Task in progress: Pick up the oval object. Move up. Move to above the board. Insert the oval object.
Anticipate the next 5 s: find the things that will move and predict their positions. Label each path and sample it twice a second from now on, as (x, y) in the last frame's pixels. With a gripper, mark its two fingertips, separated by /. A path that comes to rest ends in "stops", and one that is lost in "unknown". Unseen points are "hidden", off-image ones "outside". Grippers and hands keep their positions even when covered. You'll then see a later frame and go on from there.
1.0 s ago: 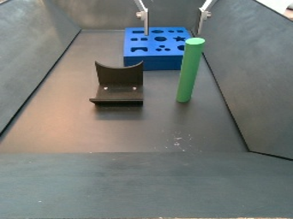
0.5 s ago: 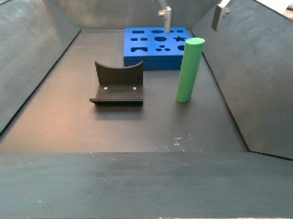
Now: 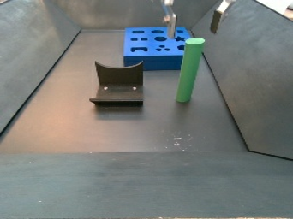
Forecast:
green oval peg: (190, 69) (190, 69) (187, 70) (187, 70) (188, 69) (190, 50) (188, 33) (184, 19) (179, 10) (169, 3) (162, 0)
gripper: (174, 36)/(211, 32) (172, 57)/(205, 50) (181, 54)/(196, 52) (181, 55)/(196, 52) (182, 53)/(197, 50) (185, 31)/(201, 29) (181, 3)/(198, 1) outside outside outside outside

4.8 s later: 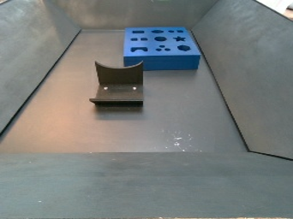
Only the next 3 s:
green oval peg: (162, 0) hidden hidden (158, 9) (158, 11) (157, 14) (157, 15)
gripper: outside outside outside outside outside outside (151, 8)/(161, 8)

